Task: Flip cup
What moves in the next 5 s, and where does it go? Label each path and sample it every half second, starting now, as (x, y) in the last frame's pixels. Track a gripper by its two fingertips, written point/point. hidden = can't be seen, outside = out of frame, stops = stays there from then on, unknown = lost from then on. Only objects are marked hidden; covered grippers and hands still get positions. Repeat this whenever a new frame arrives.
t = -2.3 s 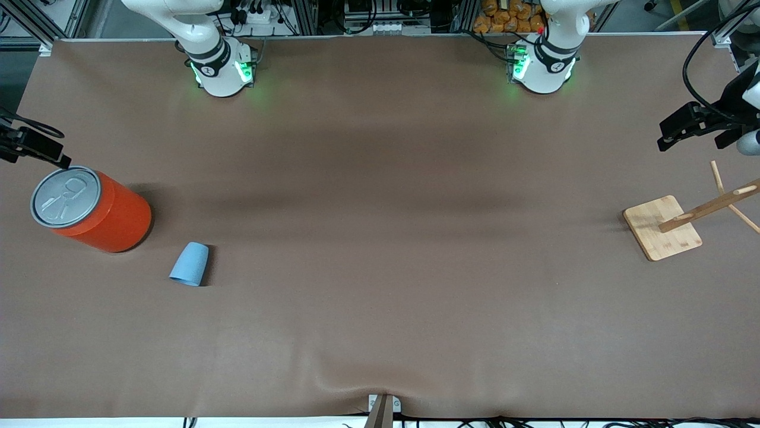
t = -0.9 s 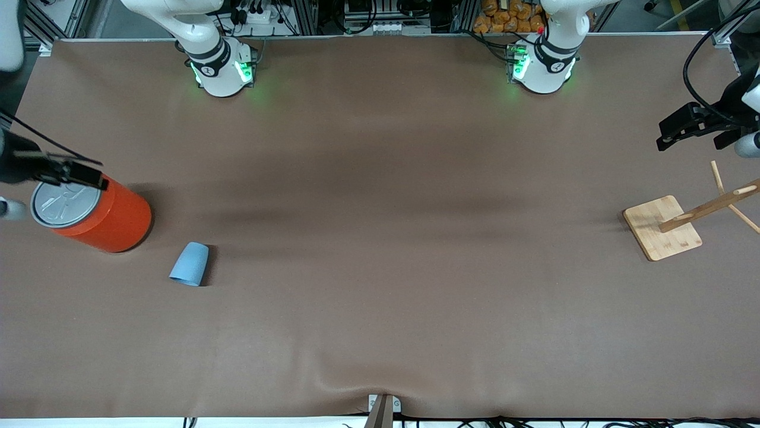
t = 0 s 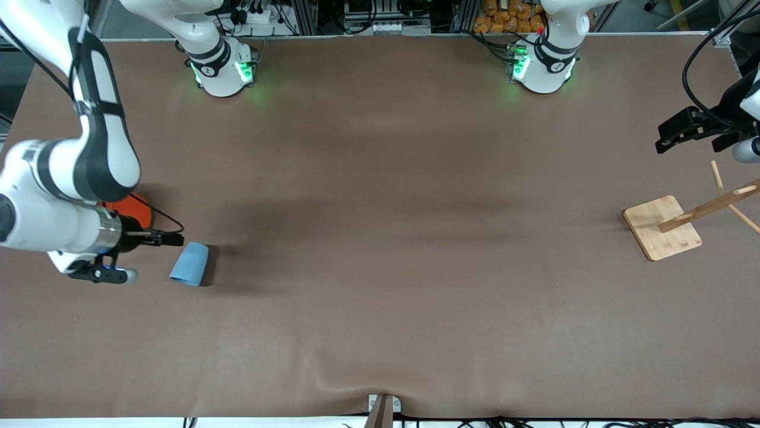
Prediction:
light blue cup: (190, 264) (190, 264) (190, 264) (191, 264) (192, 264) (209, 262) (239, 259) (309, 240) (380, 210) (409, 192) (414, 183)
robot's left gripper: (660, 149)/(712, 148) (662, 149)/(713, 147) (662, 153)/(712, 151) (678, 157)/(725, 154) (678, 157)/(726, 154) (658, 157)/(706, 156) (656, 156)/(707, 155) (653, 162)/(703, 160) (647, 163)/(696, 162) (636, 162)/(685, 163) (621, 175)/(668, 178)
robot's right gripper: (146, 238)/(180, 241) (164, 251)/(196, 255) (170, 257)/(200, 261) (165, 258)/(195, 263) (178, 260)/(206, 265) (185, 260)/(209, 264) (225, 258)/(252, 257) (295, 242)/(323, 236) (363, 211)/(387, 195) (399, 199)/(412, 177) (411, 192)/(416, 171)

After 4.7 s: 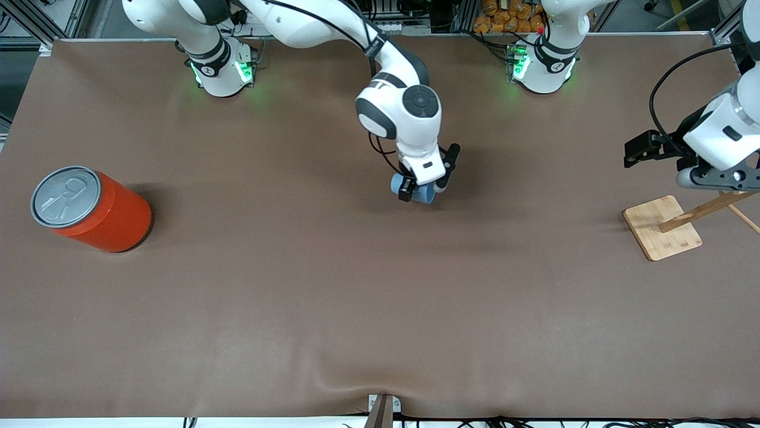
light blue cup: (413, 188) (414, 181) (415, 183) (415, 185) (414, 192) (413, 198) (412, 202) stops
robot's left gripper: (628, 163)/(677, 166) (619, 178)/(664, 181) (607, 178)/(651, 182) (596, 174)/(637, 178) (586, 159)/(627, 162) (545, 160)/(583, 157) (496, 161)/(531, 159) (458, 165)/(488, 163) (447, 159)/(471, 156) (446, 167)/(465, 168) (434, 177)/(446, 181)
robot's right gripper: (406, 198)/(415, 176) (411, 192)/(414, 171) (412, 190)/(414, 168) (404, 196)/(410, 169) (378, 198)/(393, 167) (274, 234)/(305, 203) (126, 262)/(168, 239) (46, 225)/(95, 215) (12, 166)/(55, 176) outside/(35, 143) outside/(14, 148)

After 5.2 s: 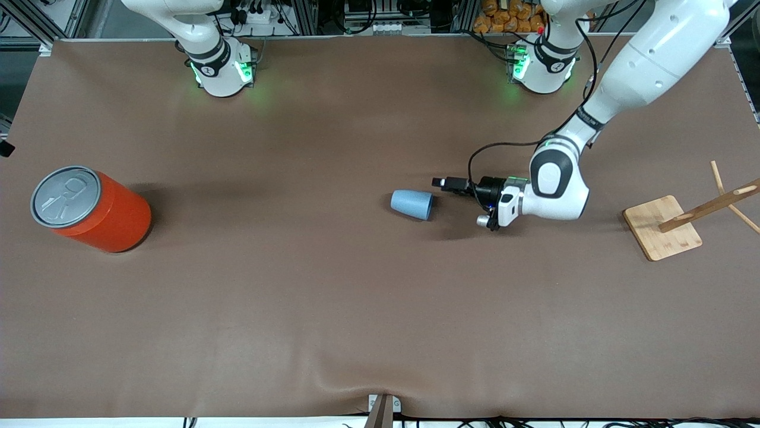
light blue cup: (412, 204) (412, 204) (412, 204) (421, 213) (430, 222) (463, 229) (528, 231) (571, 234) stops
robot's left gripper: (432, 183)/(441, 187) (425, 196)/(430, 200) (427, 203)/(432, 206) (412, 200)/(415, 201) (419, 215)/(420, 215) (453, 230)/(454, 230) (525, 228)/(527, 229) (561, 232)/(563, 232) (567, 232)/(569, 231) (563, 241)/(565, 241) (562, 240)/(564, 240)
robot's right gripper: outside/(9, 153) outside/(21, 157) outside/(44, 155) outside/(43, 155) outside/(44, 154) outside/(46, 153) (7, 148)/(55, 153) stops

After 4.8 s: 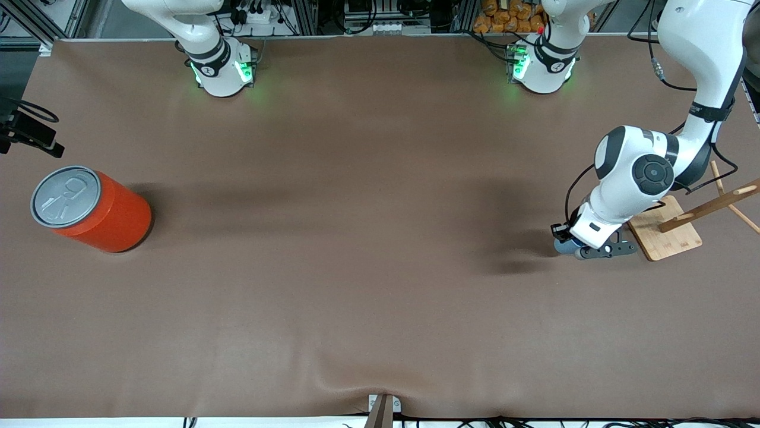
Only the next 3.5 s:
robot's left gripper: (562, 240)/(563, 240) (562, 240)/(564, 240) (557, 242)/(571, 240) (575, 230)/(614, 224) (621, 190)/(671, 183) (655, 162)/(711, 155) (661, 158)/(719, 151) (667, 134)/(717, 126)

